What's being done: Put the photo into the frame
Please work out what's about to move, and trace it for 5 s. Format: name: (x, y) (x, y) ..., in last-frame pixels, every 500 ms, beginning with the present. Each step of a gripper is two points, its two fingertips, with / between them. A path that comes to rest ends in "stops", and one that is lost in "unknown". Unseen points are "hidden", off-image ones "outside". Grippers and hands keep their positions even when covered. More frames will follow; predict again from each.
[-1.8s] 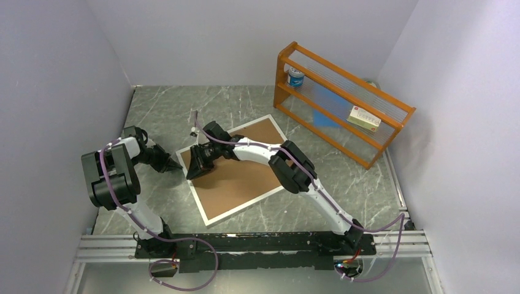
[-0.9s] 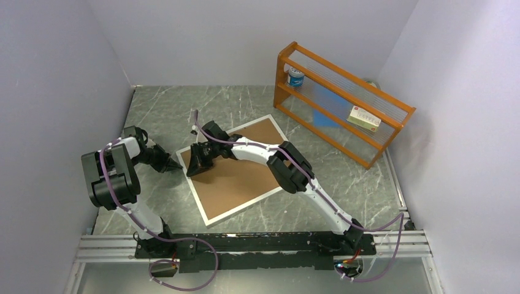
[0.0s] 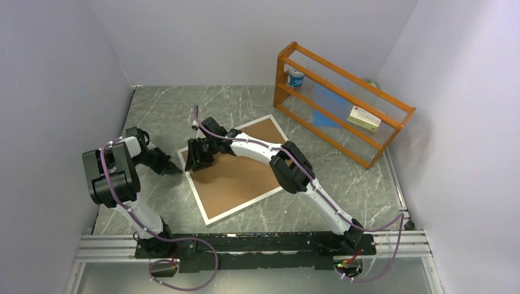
white picture frame with brown backing: (241, 166) (241, 166) (241, 166) (241, 166) (241, 166) (242, 165) (243, 163) (246, 159) stops
robot's left gripper: (181, 171)/(181, 171) (182, 171)/(184, 167) (185, 175)/(189, 168) (189, 178)/(191, 175) (189, 178)/(190, 176) (189, 178)/(189, 176) (188, 179)/(189, 177) (186, 181)/(187, 179) (191, 178)/(198, 166) (199, 181)/(203, 175) (199, 181)/(203, 175)
robot's right gripper: (188, 171)/(195, 171) (205, 171)/(208, 170) (200, 196)/(200, 196) (198, 199)/(198, 199) (200, 199)/(200, 199) (202, 198)/(203, 198) (201, 198)/(205, 198) (205, 194)/(210, 194) (206, 193)/(212, 193) (212, 190)/(216, 191) (218, 185)/(222, 185)

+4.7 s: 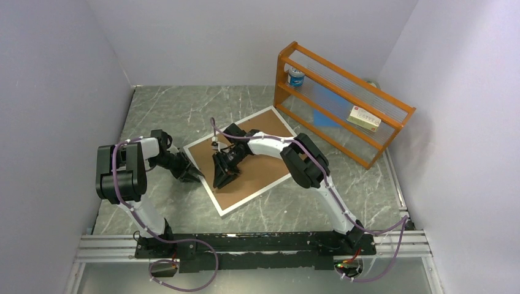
white picture frame with brown backing: (249, 158) (249, 158) (249, 158) (249, 158) (249, 158) (241, 158) (236, 159) (233, 161) (230, 162) (230, 162) (237, 166)
robot's left gripper: (199, 181)/(203, 176) (198, 181)/(204, 173) (190, 176)/(201, 163) (189, 176)/(200, 163) (189, 176)/(200, 163) (188, 159)/(198, 146) (184, 133)/(193, 122) (172, 139)/(185, 126) (161, 168)/(175, 151) (173, 183)/(185, 166) (183, 173)/(188, 165)
robot's right gripper: (216, 187)/(219, 188) (223, 180)/(226, 180) (271, 139)/(289, 140) (281, 141)/(302, 139) (282, 141)/(301, 141) (277, 155)/(296, 155) (256, 186)/(274, 184) (262, 166)/(284, 167) (260, 139)/(279, 137) (260, 139)/(279, 137) (271, 154)/(289, 153)

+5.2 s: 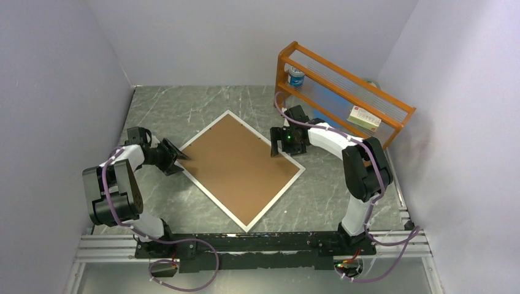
robot's left gripper: (183, 169)/(189, 158) (174, 170)/(179, 163) (180, 166)/(181, 165) (183, 165)/(184, 164) (184, 165)/(184, 165) (184, 165)/(184, 165) (185, 165)/(185, 165) (186, 169)/(191, 160) (192, 174)/(195, 168) (193, 174)/(194, 172) (193, 174)/(194, 172)
robot's right gripper: (271, 156)/(290, 155) (223, 154)/(231, 152) (194, 165)/(197, 166) (186, 165)/(188, 166) (188, 165)/(190, 165) (188, 165)/(193, 166) (193, 159)/(200, 160) (209, 162)/(215, 161) (204, 186)/(206, 185) (207, 184)/(209, 184) (208, 184)/(212, 183)

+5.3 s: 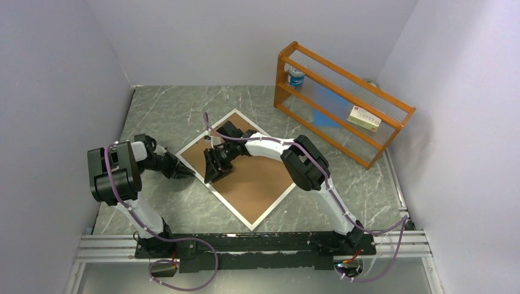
robot's left gripper: (193, 175)/(194, 173) (190, 177)/(194, 169) (188, 175)/(193, 164) (189, 170)/(193, 160) (190, 154)/(192, 146) (182, 156)/(189, 143) (198, 178)/(202, 172) (201, 181)/(201, 180) stops
robot's right gripper: (207, 182)/(213, 181) (237, 149)/(251, 146) (263, 134)/(281, 133) (262, 144)/(279, 142) (263, 144)/(278, 143) (253, 140)/(271, 142) (210, 172)/(212, 172) (204, 189)/(207, 189) (204, 186)/(209, 187) (206, 186)/(210, 187) (211, 177)/(218, 178)

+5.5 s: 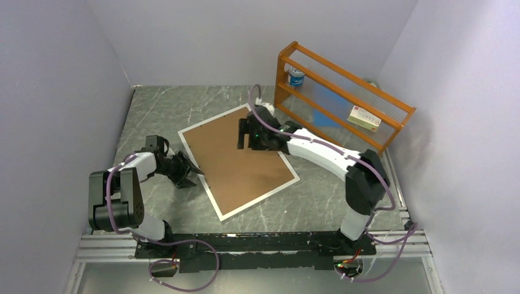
white picture frame with brown backing: (237, 159) (236, 159) (235, 160) (232, 159) (228, 156) (223, 153) stops
robot's left gripper: (195, 184)/(203, 173) (190, 179)/(200, 167) (186, 172)/(194, 159) (187, 154)/(192, 144) (180, 147)/(187, 134) (168, 174)/(178, 160) (174, 191)/(178, 184) stops
robot's right gripper: (240, 144)/(261, 146) (274, 146)/(296, 150) (269, 159)/(289, 162) (261, 169)/(278, 171) (245, 179)/(262, 180) (214, 161)/(221, 160) (192, 191)/(196, 190) (187, 192)/(190, 192) (187, 191)/(191, 191) (191, 187)/(195, 187) (198, 179)/(203, 178)

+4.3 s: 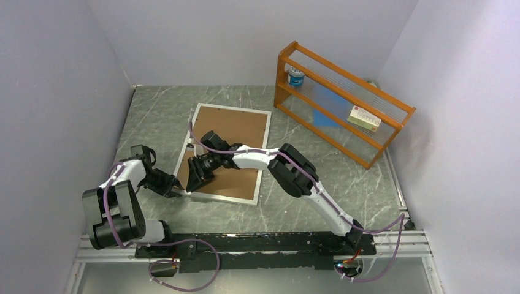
robot's left gripper: (179, 195)/(182, 190) (179, 194)/(182, 189) (175, 186)/(178, 181) (179, 191)/(180, 189) (179, 191)/(180, 189) (179, 191)/(179, 190) (179, 190)/(179, 189) (187, 180)/(190, 176) (200, 187)/(202, 185) (201, 190)/(202, 189) (200, 190)/(201, 189)
robot's right gripper: (188, 190)/(192, 190) (195, 181)/(199, 181) (193, 186)/(195, 185) (188, 193)/(189, 193) (188, 192)/(190, 191) (191, 186)/(193, 185) (192, 183)/(198, 181) (219, 195)/(220, 194) (222, 197)/(224, 197) (224, 195)/(225, 195) (227, 191)/(228, 191)

